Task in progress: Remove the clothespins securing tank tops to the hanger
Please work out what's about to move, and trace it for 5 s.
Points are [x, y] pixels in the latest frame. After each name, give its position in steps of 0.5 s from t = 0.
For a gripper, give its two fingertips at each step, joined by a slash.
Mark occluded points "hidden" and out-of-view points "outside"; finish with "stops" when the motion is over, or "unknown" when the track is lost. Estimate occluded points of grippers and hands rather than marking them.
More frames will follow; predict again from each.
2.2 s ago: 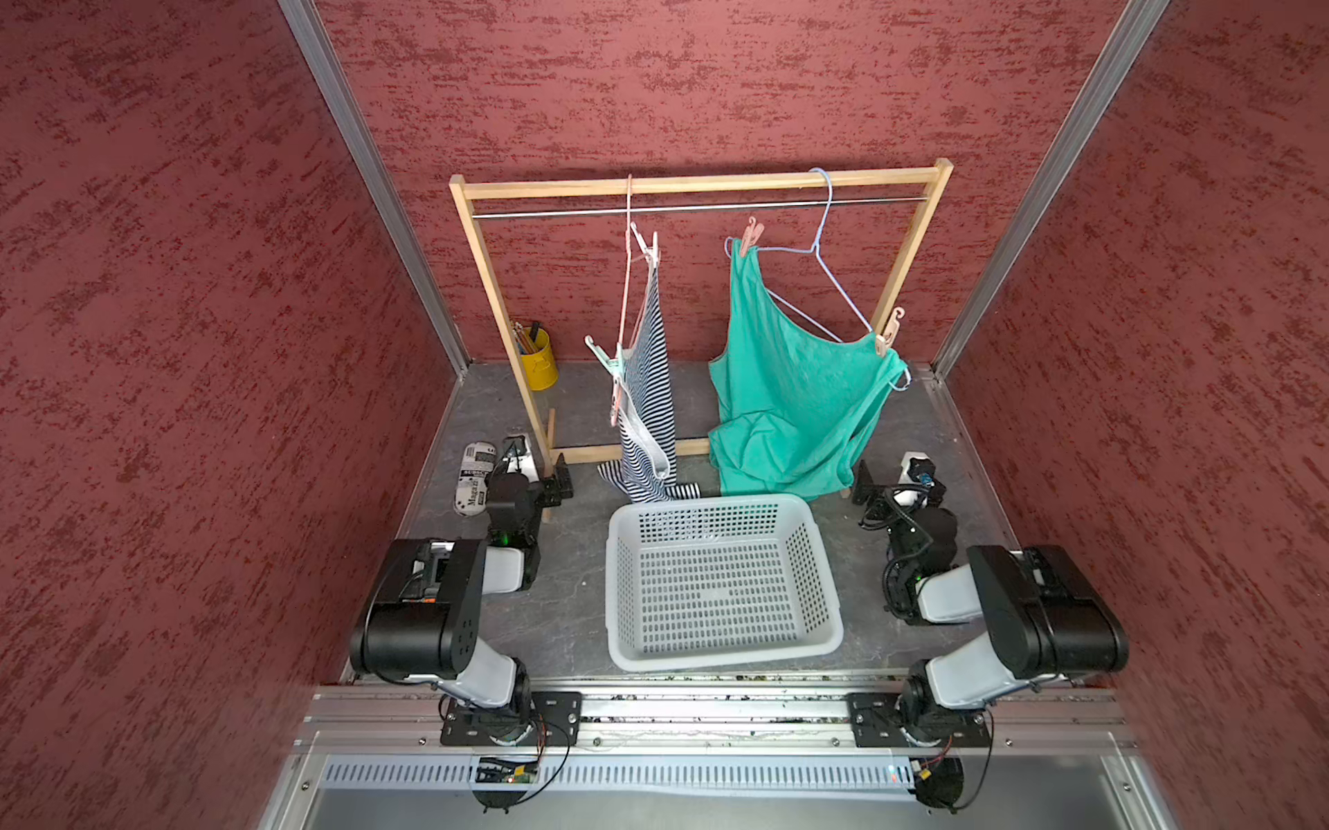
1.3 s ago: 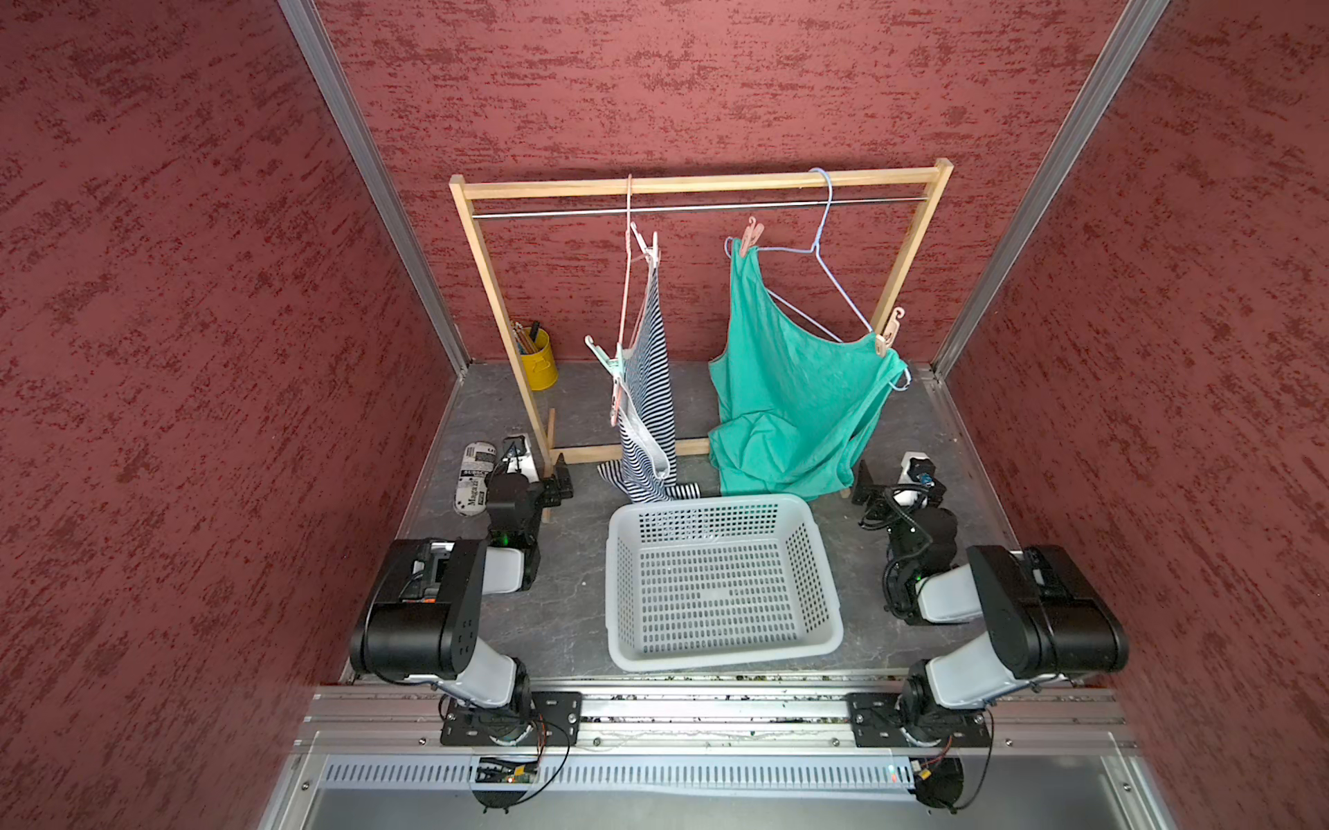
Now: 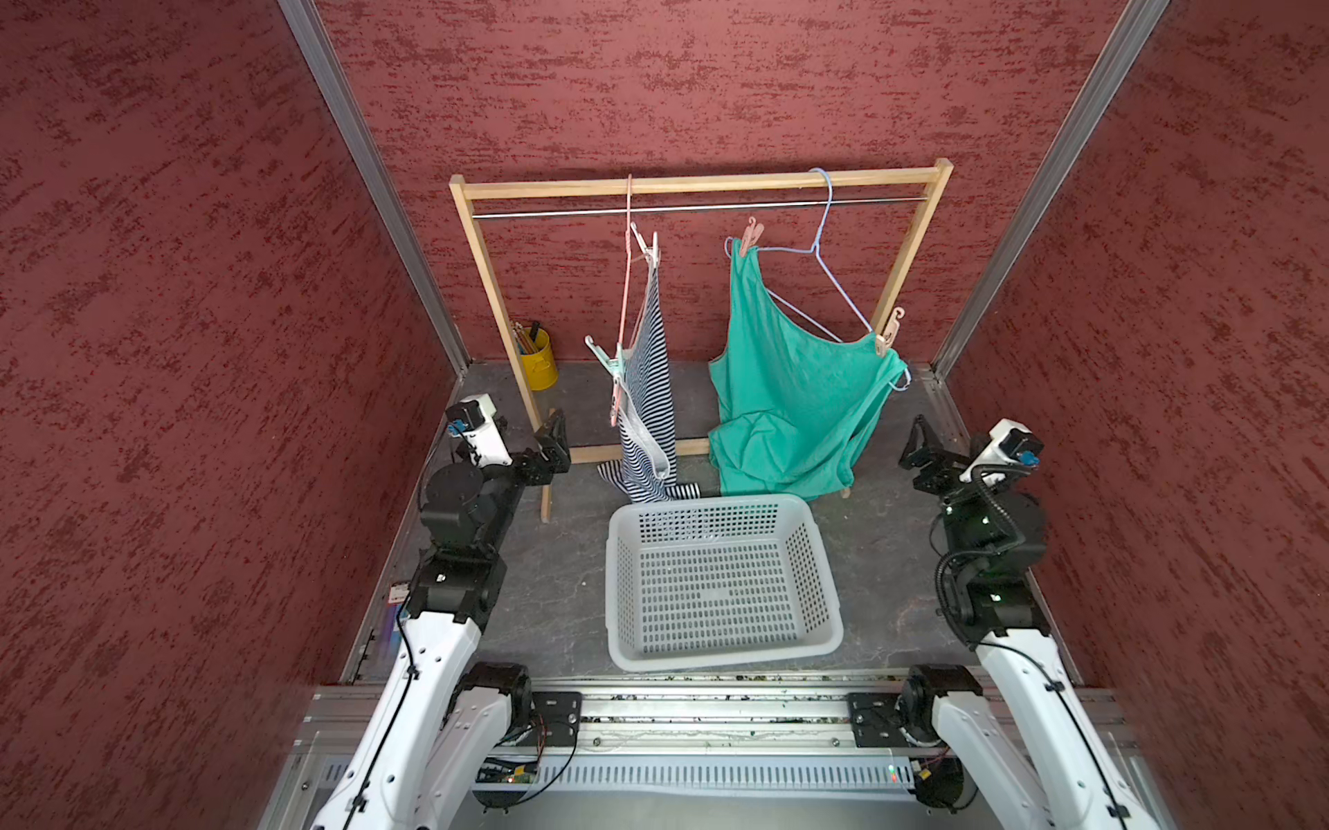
pink clothespin: [750, 237] [750, 237] [750, 237] [750, 237] [750, 237] [750, 237] [747, 235] [740, 230] [761, 217] [775, 203] [786, 191]
peach clothespin: [889, 332] [889, 332] [889, 332] [889, 332] [889, 332] [889, 332] [885, 335] [874, 339] [853, 339] [856, 333] [878, 341]
robot's left gripper: [506, 418]/[560, 412] [500, 417]/[557, 415] [483, 400]/[548, 421] [550, 341]/[600, 388] [676, 328]/[733, 372] [735, 348]/[788, 386] [726, 378]/[773, 405] [721, 381]/[765, 406] stops
robot's right gripper: [919, 417]/[973, 433] [938, 386]/[998, 393] [937, 344]/[999, 329] [909, 331]/[967, 318] [889, 316]/[948, 304] [853, 319]/[915, 307] [819, 280]/[883, 267] [816, 279]/[868, 265] [818, 281]/[838, 274] [836, 262]/[839, 261] [856, 248]/[860, 247]

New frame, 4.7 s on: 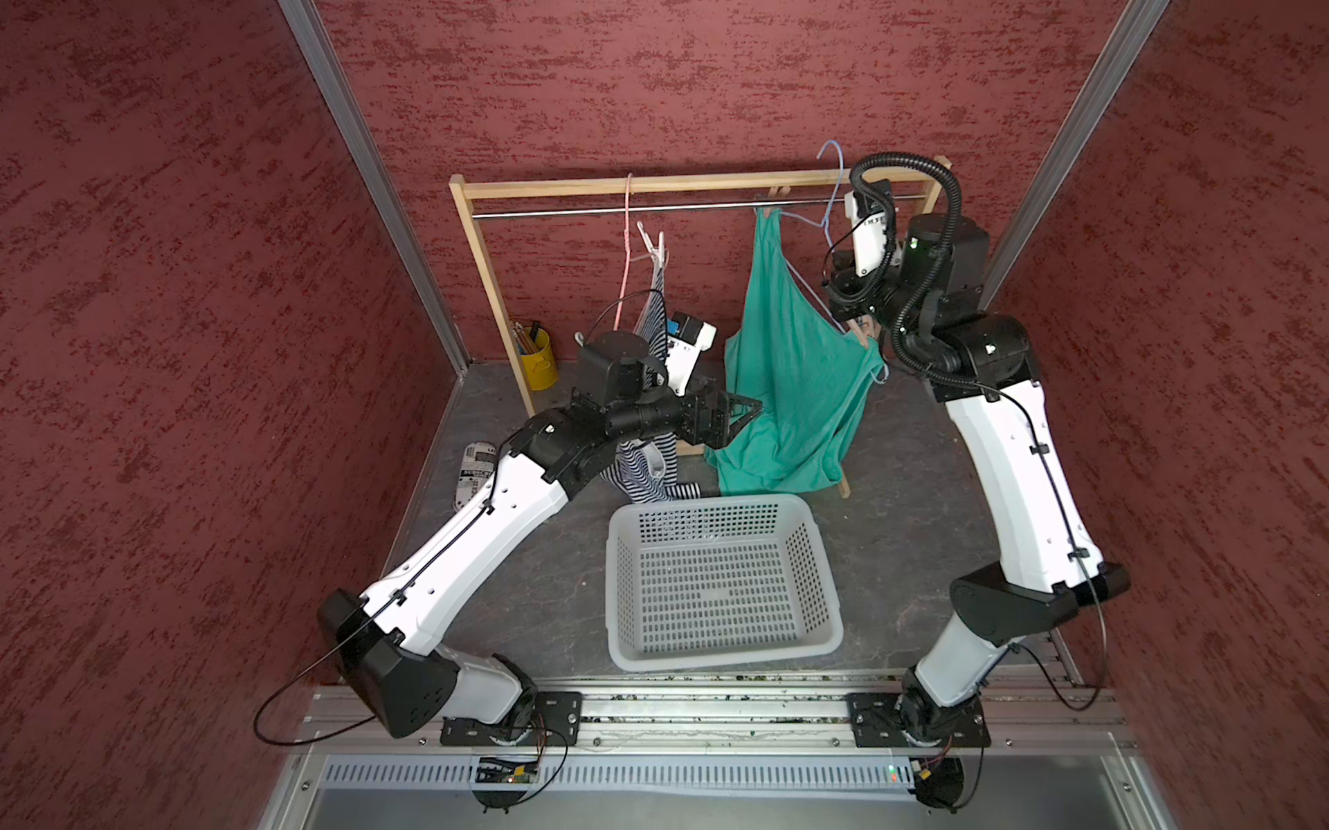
teal tank top: [793, 382] [804, 384] [793, 405] [793, 411] [792, 363] [788, 313] [796, 276] [824, 271] [809, 282] [805, 320] [794, 380]
light blue wire hanger: [827, 261] [841, 270] [824, 320] [835, 336] [851, 245] [873, 150] [924, 100] [984, 85] [939, 93] [954, 125] [937, 227]
pink clothespin: [777, 199] [791, 187] [766, 247] [766, 255] [766, 151] [764, 42] hidden hidden hidden [793, 2] [803, 101]
peach clothespin: [862, 330] [887, 347] [887, 394] [907, 421] hidden hidden hidden hidden hidden hidden [997, 425]
robot's left gripper: [715, 385]/[759, 407] [713, 386]/[756, 406] [709, 387]/[752, 408] [692, 394]/[736, 418] [684, 402]/[729, 425] [682, 416]/[727, 438] [679, 418]/[723, 440] [699, 426]/[740, 454] [739, 423]/[740, 424] [748, 388]/[750, 391] [741, 468]/[743, 470]
robot's right gripper: [842, 254]/[845, 253] [861, 268]/[864, 267] [845, 320]/[848, 319] [858, 346]/[861, 344] [911, 329]/[915, 327] [928, 199]/[933, 196] [993, 140]/[999, 135] [1097, 108]/[1105, 102] [1018, 136]/[1024, 132] [1001, 162]/[1007, 159] [998, 338]/[1003, 334]

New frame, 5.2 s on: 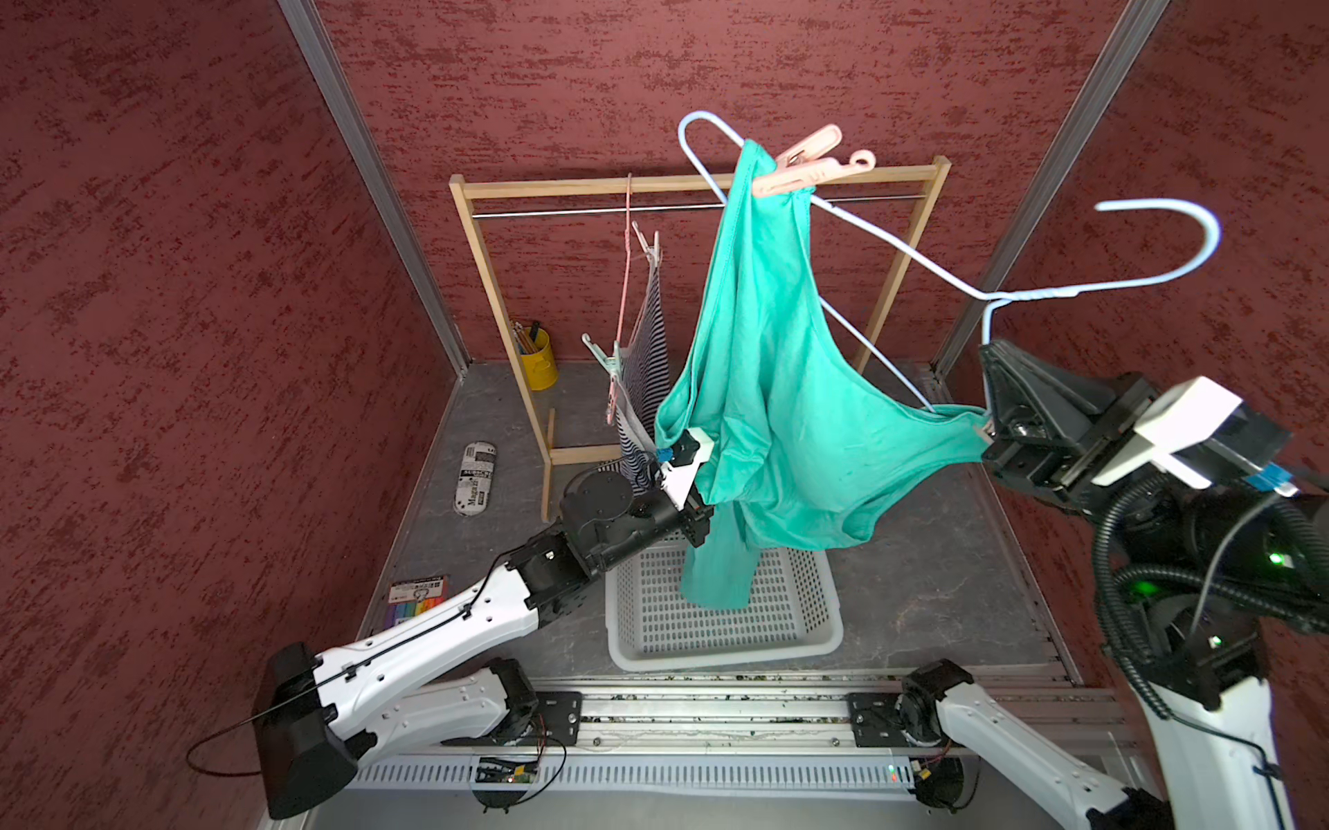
teal tank top: [787, 411] [778, 457] [768, 506] [747, 534] [743, 544] [738, 555] [736, 569] [739, 584] stops
light blue wire hanger: [920, 286] [869, 354] [827, 409] [783, 445] [783, 455] [783, 466] [776, 485] [764, 514] stops
pink clothespin: [810, 164] [764, 265] [731, 337] [696, 388] [698, 402] [699, 416] [691, 446] [675, 487] [668, 497] stops
peach clothespin: [997, 425] [966, 476] [970, 498] hidden hidden hidden hidden hidden hidden hidden hidden
robot's left gripper: [737, 467]/[738, 468] [725, 500]/[727, 502] [709, 522]/[712, 525] [668, 520]/[711, 553] [642, 528]/[687, 565] [582, 509]/[636, 535] [600, 439]/[659, 488] [599, 440]/[649, 508] [643, 460]/[672, 525] [661, 470]/[678, 518] [672, 479]/[683, 512]
robot's right gripper: [981, 341]/[985, 337] [952, 411]/[955, 408] [860, 439]/[862, 436] [857, 485]/[858, 481] [854, 480]/[856, 477] [850, 481]/[851, 477] [841, 497]/[842, 494] [837, 535]/[838, 531] [819, 526]/[820, 522] stops

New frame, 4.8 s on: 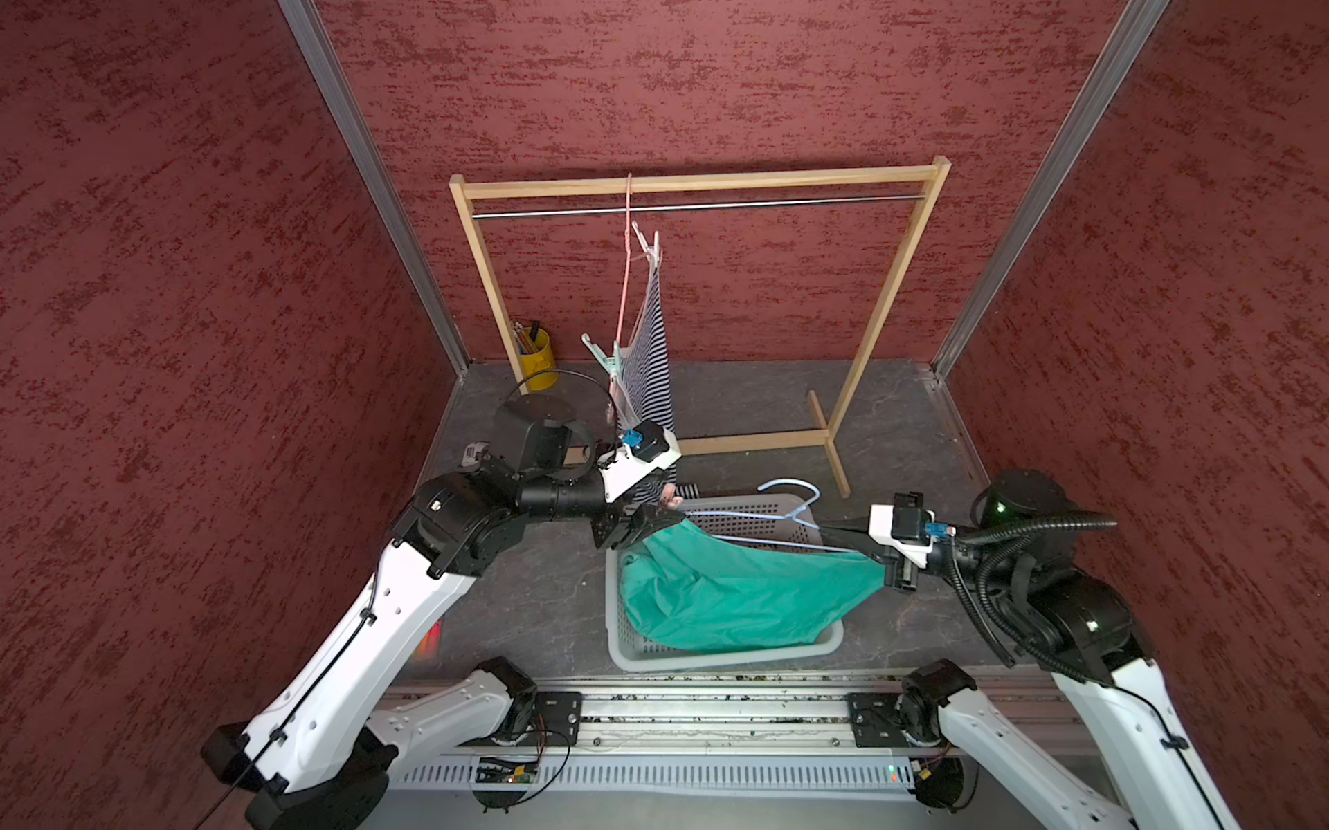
light blue wire hanger: [760, 523] [760, 521] [760, 521] [758, 518] [755, 510] [752, 500] [755, 499] stops
pink clothespin: [667, 502] [667, 499] [670, 496] [667, 489] [644, 472] [606, 469] [571, 469] hidden hidden hidden [571, 552]
robot's left gripper: [670, 476]/[682, 516] [673, 483]/[681, 510] [676, 488]/[681, 503] [675, 484]/[680, 498] [652, 461]/[659, 473] [613, 464]/[624, 473] [571, 470]/[583, 471] [553, 477]/[564, 475] [548, 503]/[557, 497] [552, 518]/[562, 512] [564, 537]/[574, 533]
robot's right gripper: [818, 530]/[818, 526] [818, 529]/[818, 525] [816, 530]/[817, 526] [816, 525]/[816, 521] [810, 519]/[811, 515] [804, 508]/[804, 505] stops

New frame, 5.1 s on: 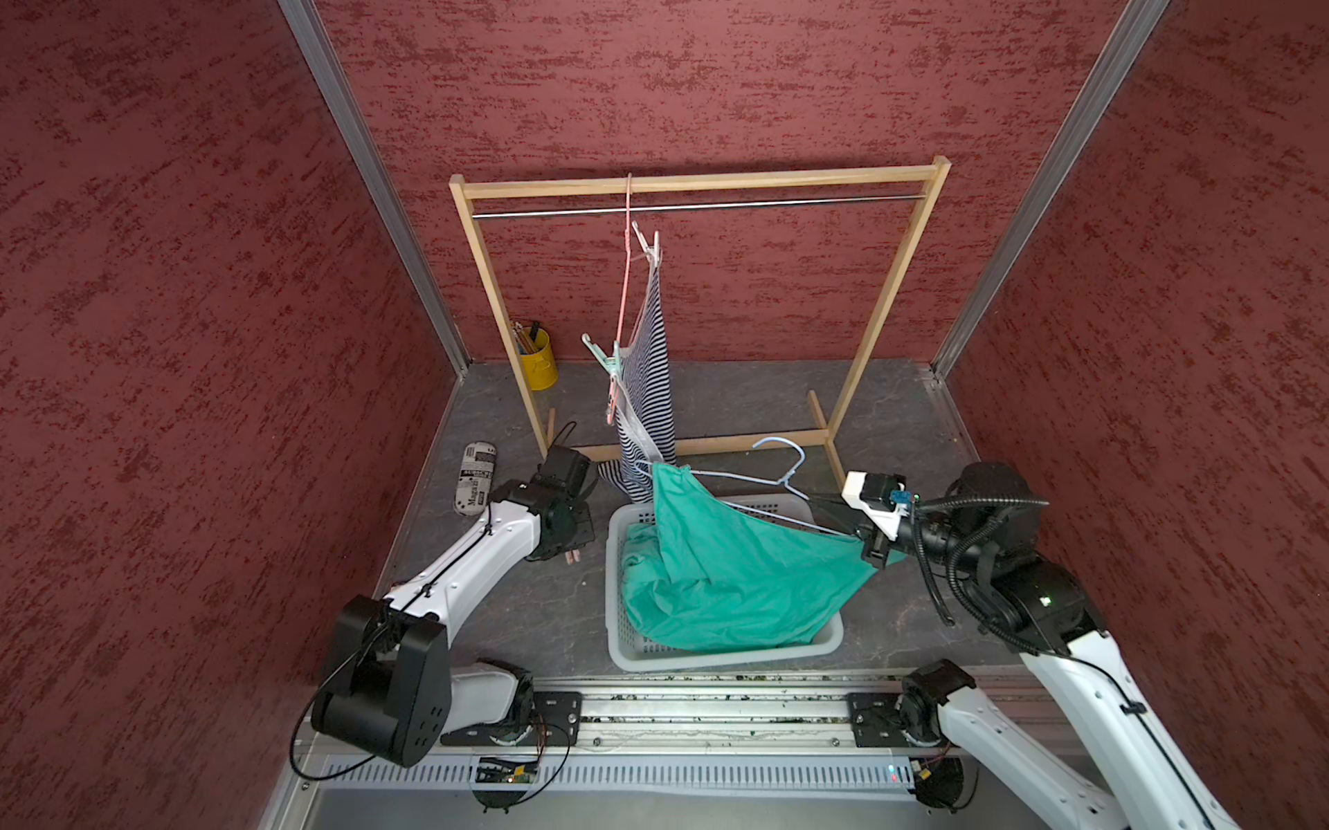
light blue wire hanger: [760, 490] [762, 488] [762, 486] [757, 492] [753, 498] [748, 506] [750, 517] [750, 527] [750, 527] [745, 514] [733, 486]
robot's left gripper: [564, 540]/[575, 537] [566, 536]/[577, 533] [564, 542]/[574, 540] [543, 545]/[586, 531] [528, 502]/[579, 485] [583, 473]/[627, 491] [636, 470]/[675, 527] [661, 510]/[674, 549] [661, 515]/[671, 546] [668, 537]/[668, 539] [644, 515]/[645, 517]
robot's right gripper: [809, 502]/[810, 499] [811, 502]/[812, 499] [810, 499]/[811, 496] [809, 499]/[810, 496] [799, 503]/[800, 500] [797, 509]/[798, 506] [799, 520]/[800, 516] [799, 528]/[800, 524] [800, 528]/[800, 525] [799, 516]/[800, 512] [793, 532]/[807, 460]

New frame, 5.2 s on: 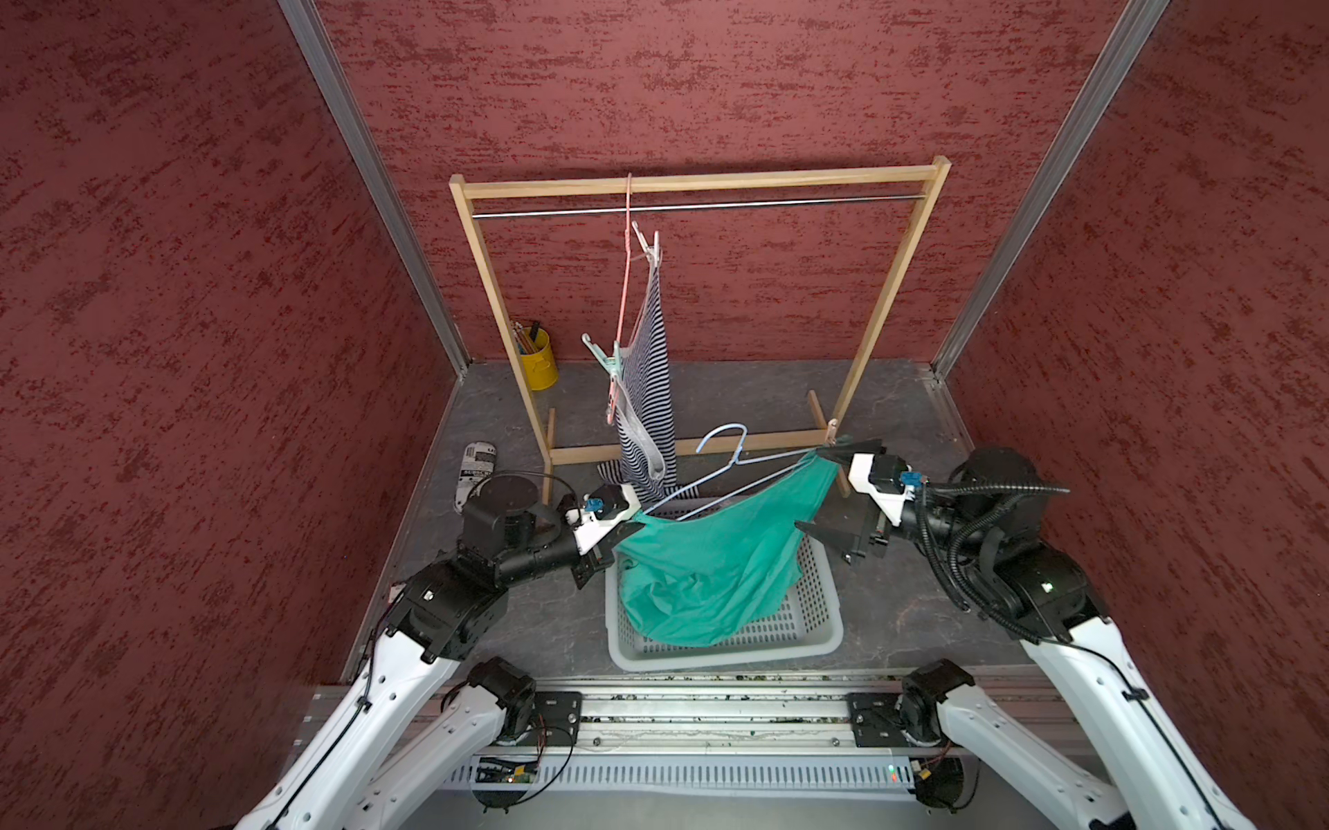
peach clothespin: [831, 436] [810, 453] [801, 447] [804, 442] [808, 444] [812, 446] [814, 447] [816, 448] [824, 435] [824, 422] [812, 421]
robot's right gripper: [795, 523]/[815, 454] [790, 494]/[814, 437] [799, 471]/[812, 427] [811, 474]/[810, 429] [813, 466]/[812, 423] [813, 460]/[811, 429] [812, 456]/[810, 437] [812, 448]/[812, 439] [819, 428]/[821, 420] [824, 424]/[829, 413] [813, 464]/[821, 415]

